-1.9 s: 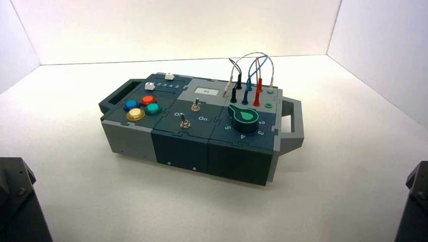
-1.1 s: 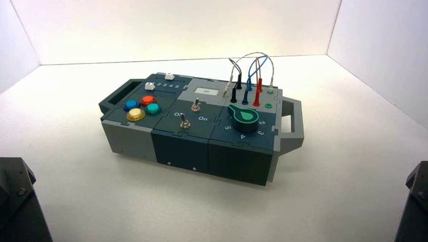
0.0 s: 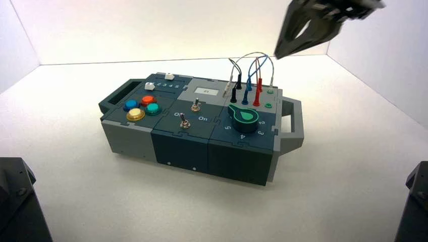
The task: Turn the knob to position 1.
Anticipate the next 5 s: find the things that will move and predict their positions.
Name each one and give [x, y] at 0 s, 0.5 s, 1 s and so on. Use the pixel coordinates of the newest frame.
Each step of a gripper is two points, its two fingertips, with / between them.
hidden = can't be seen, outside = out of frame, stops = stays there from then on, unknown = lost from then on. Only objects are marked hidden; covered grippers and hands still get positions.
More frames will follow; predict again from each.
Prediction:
robot's right gripper: [281, 52]/[281, 52] [242, 86]/[242, 85] [225, 99]/[225, 99] [223, 110]/[223, 110] [218, 105]/[218, 105] [224, 103]/[224, 103] [222, 105]/[223, 105] [221, 103]/[221, 103] [215, 101]/[215, 101] [221, 110]/[221, 110] [221, 109]/[221, 109]

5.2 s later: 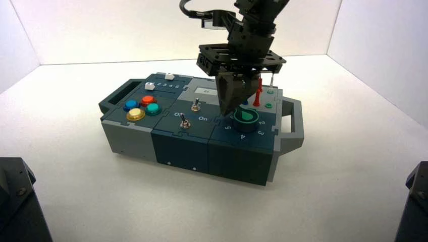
robot's right gripper: [223, 111]/[223, 111] [225, 112]/[225, 112] [224, 105]/[224, 105] [225, 104]/[225, 104] [228, 105]/[229, 105] [230, 107]/[230, 107] [230, 107]/[230, 107] [234, 104]/[234, 104] [234, 104]/[234, 104] [236, 106]/[236, 106] [234, 103]/[234, 103]

